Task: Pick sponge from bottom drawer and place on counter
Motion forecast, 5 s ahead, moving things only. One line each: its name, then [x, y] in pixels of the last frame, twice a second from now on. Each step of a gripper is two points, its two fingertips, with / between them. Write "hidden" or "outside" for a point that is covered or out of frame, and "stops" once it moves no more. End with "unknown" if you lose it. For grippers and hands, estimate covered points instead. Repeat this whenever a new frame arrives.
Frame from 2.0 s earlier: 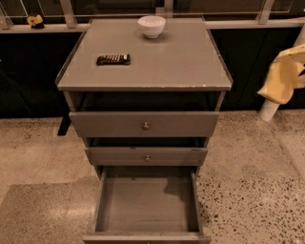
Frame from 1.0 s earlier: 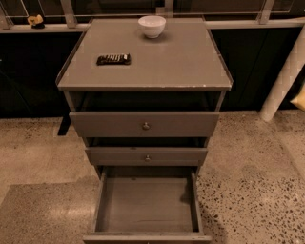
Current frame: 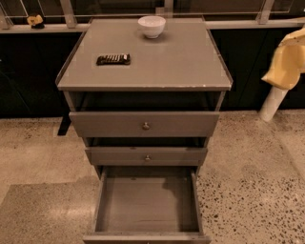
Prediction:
yellow sponge: [285, 67] [288, 69] [266, 66] [263, 64] [281, 65] [295, 63] [300, 56] [302, 61] [290, 56] [270, 46] [251, 37]
robot gripper: [280, 46]/[296, 68] [286, 47]/[298, 70] [260, 46]/[278, 68] [258, 43]/[275, 66] [278, 43]/[293, 65] [291, 43]/[303, 64] outside outside outside outside [242, 13]/[264, 37]

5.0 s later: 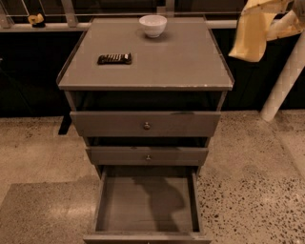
yellow sponge: [251, 37] [233, 42] [244, 55] [274, 61] [302, 71] hidden hidden hidden [254, 37] [245, 36] [270, 37]
robot gripper: [242, 13]/[264, 37] [223, 21]/[245, 41] [234, 35]/[255, 54] [256, 39]/[277, 58] outside outside outside outside [239, 20]/[262, 29] [231, 20]/[253, 29] [255, 20]/[277, 30]

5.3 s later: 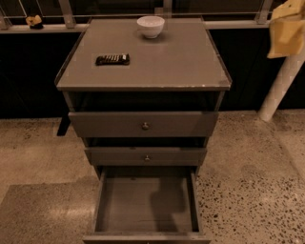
yellow sponge: [286, 38] [298, 46] hidden hidden [288, 34] [242, 44] [232, 49] [261, 45] [299, 44] hidden hidden
robot gripper: [272, 20]/[292, 30] outside outside outside [273, 16]/[291, 26] [225, 32]/[241, 36] [215, 39]/[231, 41] [244, 34]/[259, 37] [286, 32]/[300, 37] outside outside

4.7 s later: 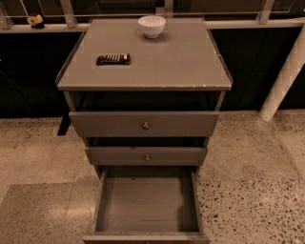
yellow sponge: hidden hidden [300, 49] [295, 46] [291, 38] [296, 41] [303, 45] [303, 42] [303, 37] [303, 32] hidden
robot gripper: outside outside [290, 41]/[303, 43] [278, 42]/[292, 43] [274, 32]/[287, 35] [283, 33]/[296, 37] [300, 35]/[303, 41] [301, 33]/[303, 38] outside outside outside

